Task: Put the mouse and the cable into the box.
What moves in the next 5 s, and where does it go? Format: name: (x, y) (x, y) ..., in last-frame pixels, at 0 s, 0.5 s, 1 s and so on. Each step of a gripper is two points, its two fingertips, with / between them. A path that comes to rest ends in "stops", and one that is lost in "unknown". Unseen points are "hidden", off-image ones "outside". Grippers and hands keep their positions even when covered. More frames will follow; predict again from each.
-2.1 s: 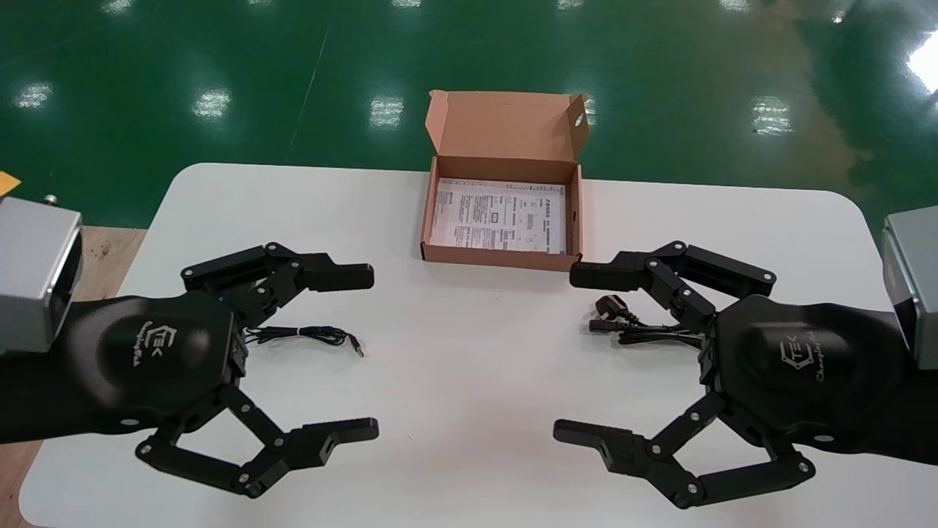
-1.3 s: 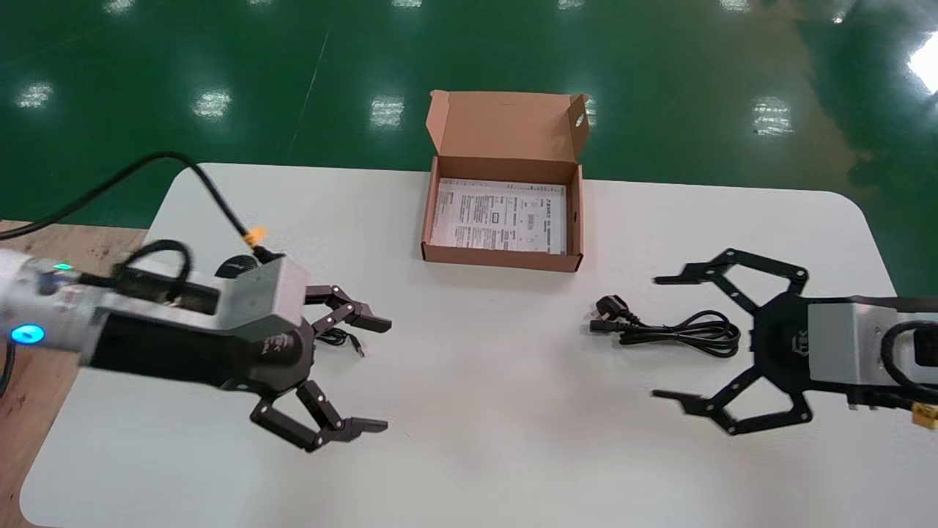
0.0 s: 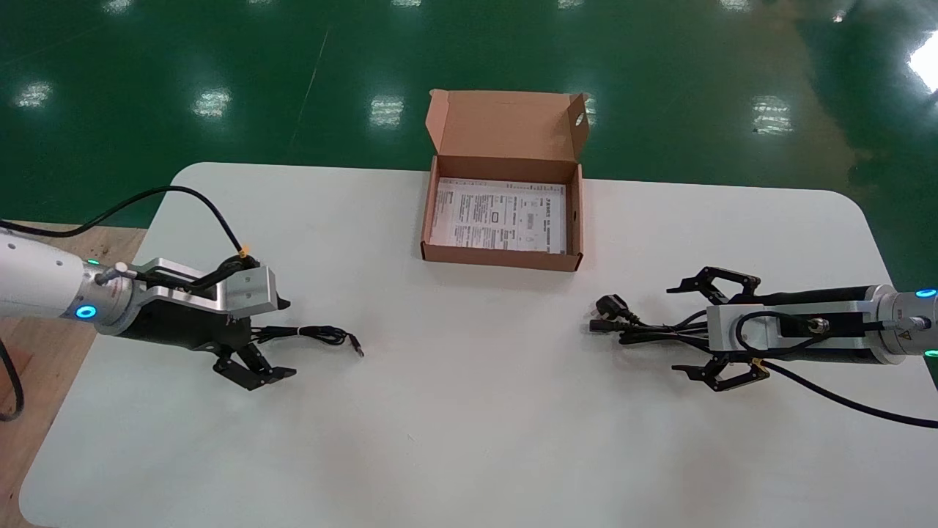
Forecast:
black wired mouse: (233, 282) (233, 282) (233, 282) (233, 282) (269, 236) (334, 129) (344, 87) (347, 136) (431, 179) (544, 200) (541, 210)
black bundled power cable: (664, 329) (664, 327) (664, 326) (663, 322) (626, 253) (545, 168) (498, 188) (500, 214) (506, 233) stops
robot's left gripper: (290, 372)/(289, 317) (290, 370)/(290, 320) (295, 362)/(295, 328) (299, 350)/(298, 338) (306, 225)/(306, 219) outside outside outside (492, 67)/(492, 59) (541, 134)/(539, 129) (501, 169)/(498, 167)
robot's right gripper: (691, 352)/(686, 294) (688, 350)/(684, 296) (684, 340)/(681, 305) (680, 327)/(678, 315) (655, 229)/(656, 225) (555, 173)/(555, 169) (515, 184)/(515, 180) (509, 190)/(509, 185) (597, 123)/(602, 103) (807, 58)/outside (843, 105)/(883, 26)

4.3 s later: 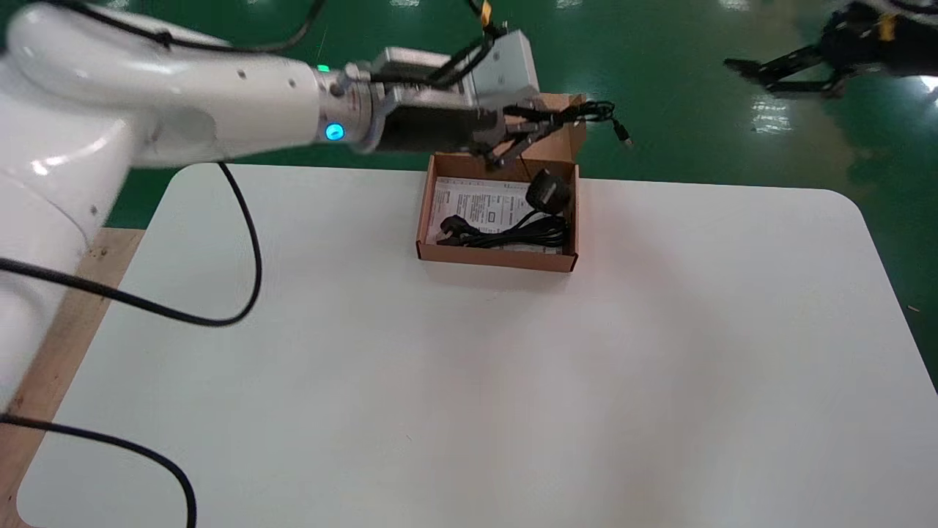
black wired mouse: (547, 195) (539, 208) (543, 212) (542, 209) (526, 202) (516, 198) stops
robot's left gripper: (546, 120)/(545, 114) (515, 149)/(512, 146) (488, 188)/(484, 186) (493, 194)/(483, 190) (497, 204)/(472, 189) (471, 223)/(440, 188) (420, 292)/(398, 218) (362, 426)/(360, 303) (358, 437)/(358, 309) (361, 428)/(359, 304) (361, 426)/(360, 302)
robot's right gripper: (736, 63)/(755, 18) (845, 89)/(884, 15) (830, 123)/(868, 40) (803, 132)/(840, 51) (735, 150)/(772, 72) (670, 194)/(703, 116) (613, 281)/(636, 192) (576, 410)/(585, 290) (575, 418)/(583, 295) (577, 410)/(586, 290) (578, 408)/(586, 289)

